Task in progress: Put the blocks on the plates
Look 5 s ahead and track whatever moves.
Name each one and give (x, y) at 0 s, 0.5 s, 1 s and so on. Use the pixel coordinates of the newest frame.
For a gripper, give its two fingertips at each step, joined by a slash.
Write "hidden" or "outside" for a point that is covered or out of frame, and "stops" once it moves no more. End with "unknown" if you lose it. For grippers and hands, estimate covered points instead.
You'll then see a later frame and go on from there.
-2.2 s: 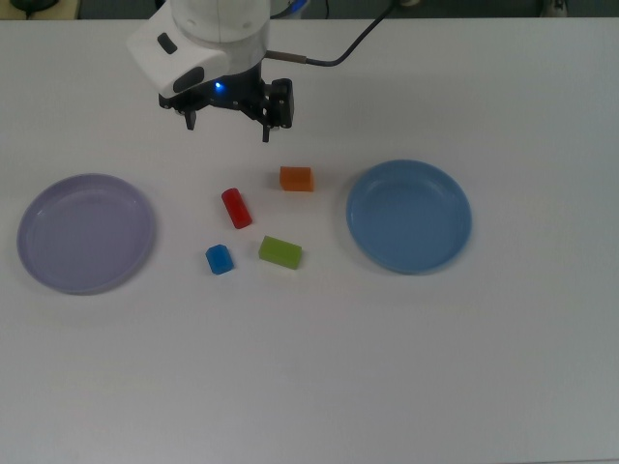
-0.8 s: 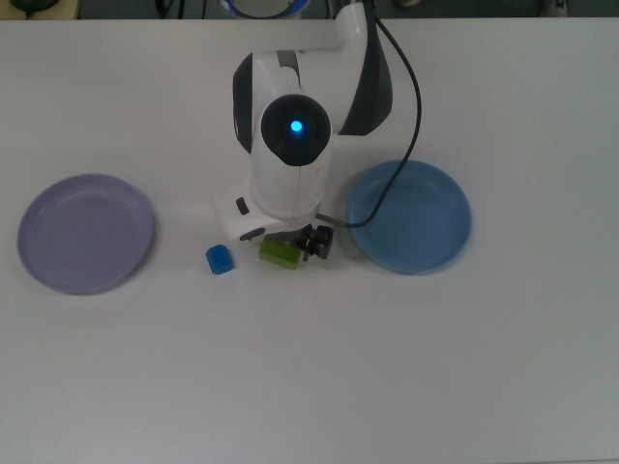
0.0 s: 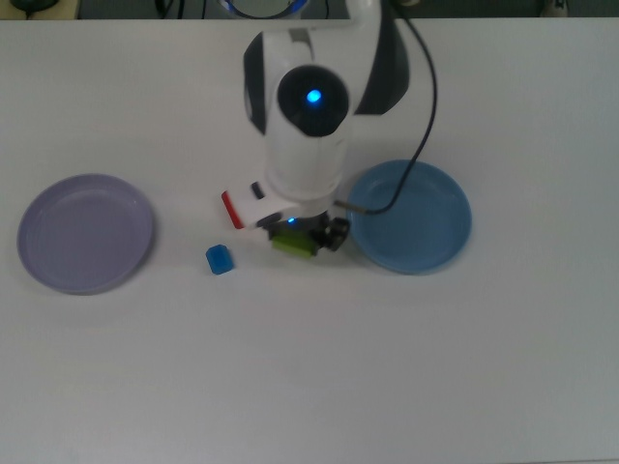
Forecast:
green rectangular block: (294, 243) (395, 217) (410, 232) (402, 240) stops
gripper: (276, 237)/(314, 250) (381, 206)/(420, 211) (391, 228)/(430, 231) (366, 224)/(420, 228) (306, 200)/(361, 195) (267, 175)/(320, 171) (261, 173)/(313, 169) (284, 183)/(335, 176) (287, 195)/(337, 187) (281, 196)/(318, 188) (268, 196)/(316, 181)

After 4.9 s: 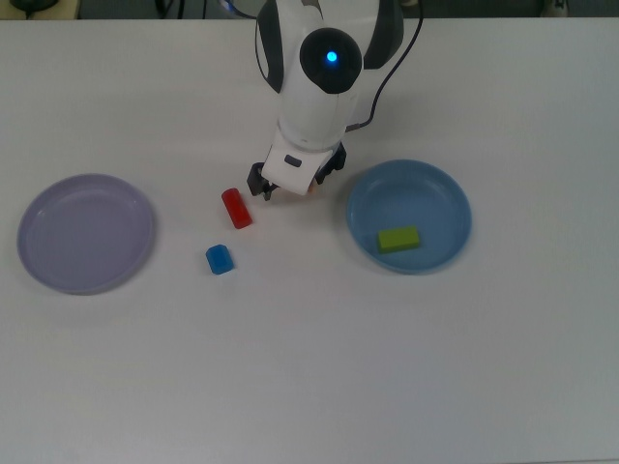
orange block: (298, 179) (295, 179) (295, 179) (295, 179) (295, 179) (295, 178) (296, 177) (349, 175) (381, 183) (384, 197) (385, 196)
gripper: (268, 196)/(316, 181) (256, 188)/(309, 188) (253, 186)/(308, 191) (245, 192)/(299, 197) (274, 183)/(327, 183) (272, 178)/(321, 179) (280, 181)/(309, 180) (328, 179)/(359, 176) (376, 191)/(405, 186) (338, 205)/(392, 198) (228, 213)/(283, 208)

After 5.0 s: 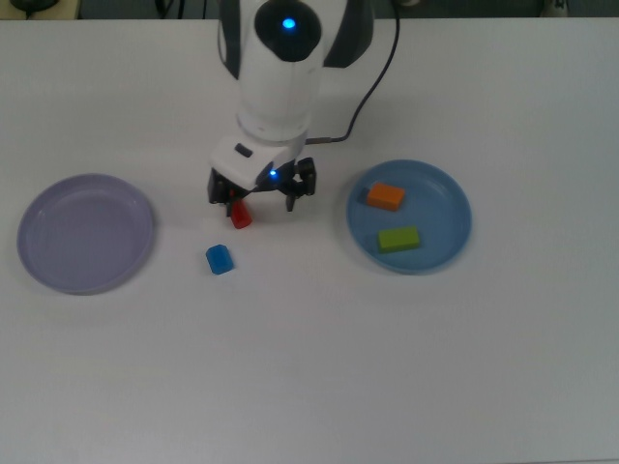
red cylinder block: (236, 208) (233, 208) (198, 206) (105, 199) (92, 219) (94, 223) stops
small blue block: (220, 259) (220, 259) (220, 259) (220, 259) (220, 259) (220, 259) (218, 261) (217, 265) (223, 267) (199, 266) (68, 248)
gripper: (232, 213)/(288, 208) (227, 218)/(259, 214) (195, 216)/(215, 213) (88, 200)/(111, 199) (83, 224)/(106, 224) (111, 236)/(163, 232) (168, 250)/(224, 244) (195, 262)/(236, 258) (214, 271)/(246, 267) (206, 274)/(229, 272) (59, 249)/(86, 253)

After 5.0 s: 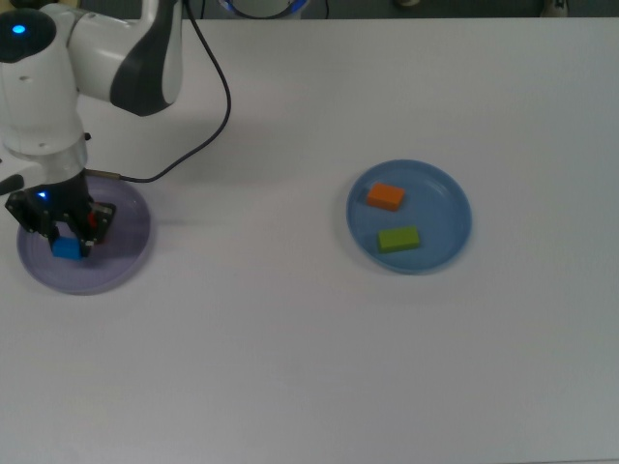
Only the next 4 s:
small blue block: (68, 248) (76, 268) stops
gripper: (59, 249)/(86, 253) (61, 246)/(96, 250) (84, 210)/(148, 220) (188, 85)/(259, 92) (209, 62)/(282, 67) (207, 64)/(279, 69) (202, 63)/(274, 69) stops

